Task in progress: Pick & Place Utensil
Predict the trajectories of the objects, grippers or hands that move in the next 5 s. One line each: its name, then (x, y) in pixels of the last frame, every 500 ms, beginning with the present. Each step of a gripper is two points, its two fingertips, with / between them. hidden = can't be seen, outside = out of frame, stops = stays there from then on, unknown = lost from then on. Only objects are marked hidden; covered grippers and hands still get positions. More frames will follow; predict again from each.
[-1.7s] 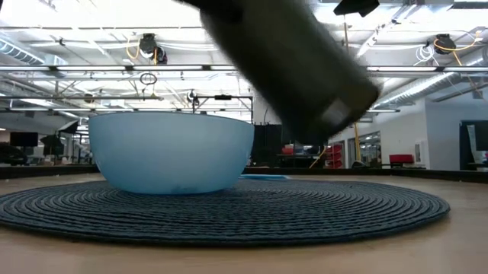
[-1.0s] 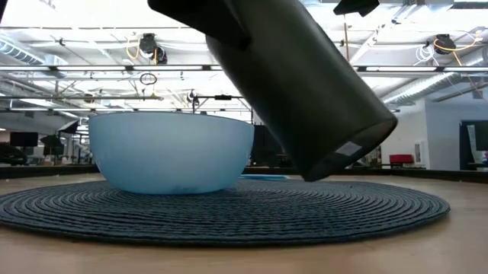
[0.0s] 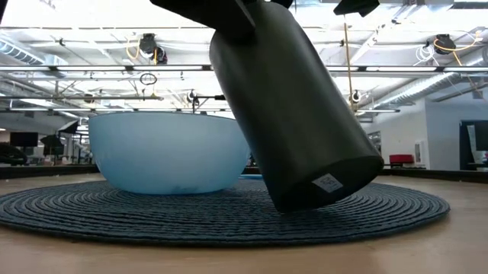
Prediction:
black cup: (293, 109) (297, 106) (302, 103) (311, 97) (329, 99) (326, 99) (326, 99) (326, 99) (327, 98) (328, 96) (329, 94)
robot's left gripper: (271, 47)/(251, 41) (279, 21)/(259, 13) (279, 22)/(261, 15) outside (277, 0)/outside outside outside outside (133, 21)/(128, 17) stops
robot's right gripper: (337, 10)/(333, 15) (337, 10)/(333, 15) (337, 10)/(333, 15) (337, 10)/(333, 15) (337, 10)/(333, 15) outside outside outside outside/(279, 18) (295, 16)/(281, 42) (299, 48)/(283, 73)

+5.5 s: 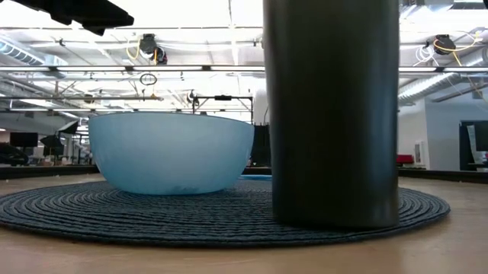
black cup: (333, 96) (341, 84) (315, 73) (305, 101) (305, 111) (307, 126) stops
robot's left gripper: (134, 20)/(128, 16) (134, 20)/(128, 16) (133, 20)/(127, 17) (132, 20)/(126, 16) (132, 21)/(126, 18) (132, 22)/(126, 18) (132, 22)/(126, 18) (132, 23)/(126, 19) (132, 23)/(126, 20) (134, 31)/(130, 29) (133, 42)/(129, 41)
robot's right gripper: (290, 48)/(282, 61) (291, 52)/(291, 53) (298, 48)/(298, 49) (288, 83)/(288, 83) (295, 101)/(295, 101) (292, 105)/(292, 105) (289, 98)/(286, 102) (284, 50)/(281, 58) (272, 48)/(273, 53) (241, 79)/(243, 83) (223, 112)/(226, 115)

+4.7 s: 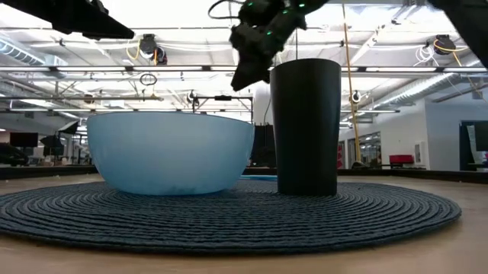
blue straw: (252, 177) (252, 177) (252, 177) (252, 177) (252, 177) (253, 177) (258, 174) (264, 151) (273, 92) (297, 60) (320, 27)
robot's left gripper: (134, 34)/(130, 32) (132, 43)/(128, 42) (130, 49)/(126, 48) (130, 50)/(125, 49) (130, 50)/(125, 49) (130, 50)/(126, 48) (130, 50)/(126, 48) (130, 49)/(126, 48) (131, 46)/(127, 45) (134, 37)/(131, 34) (139, 21)/(136, 17)
robot's right gripper: (232, 86)/(235, 90) (226, 131)/(229, 134) (239, 158)/(242, 159) (231, 159)/(237, 161) (243, 178)/(249, 178) (248, 179)/(251, 179) (256, 180)/(256, 180) (258, 156)/(258, 156) (254, 85)/(254, 85) (281, 44)/(281, 44) (311, 10)/(311, 10)

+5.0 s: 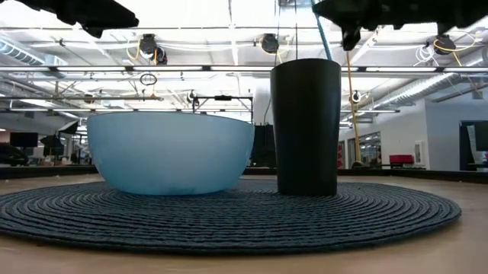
blue straw: (320, 27) (315, 28) (311, 29) (304, 35) (302, 44) (302, 51) (297, 62) (290, 77) (284, 91) stops
robot's left gripper: (139, 21)/(136, 17) (140, 14)/(137, 9) (140, 13)/(137, 8) (144, 18)/(141, 14) (144, 18)/(141, 13) (144, 18)/(142, 13) (144, 18)/(141, 13) (145, 13)/(142, 8) (148, 6)/(145, 3) (147, 14)/(148, 11) (133, 21)/(131, 17)
robot's right gripper: (311, 10)/(311, 10) outside outside (296, 7)/(296, 7) (295, 25)/(295, 25) (296, 27)/(294, 29) (297, 33)/(293, 41) (301, 15)/(295, 25) (316, 26)/(311, 33) (342, 38)/(339, 42) (347, 56)/(345, 58)

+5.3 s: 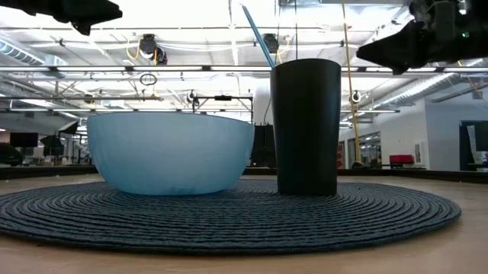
robot's left gripper: (123, 14)/(121, 10) (120, 42)/(118, 38) (123, 57)/(121, 54) (124, 63)/(122, 59) (124, 64)/(122, 60) stops
robot's right gripper: (357, 51)/(355, 54) (365, 52)/(362, 56) (368, 75)/(364, 78) (370, 75)/(367, 78) (374, 59)/(371, 62) (377, 68)/(374, 71) (378, 78)/(375, 82) (377, 69)/(374, 73) (376, 60)/(374, 64) stops

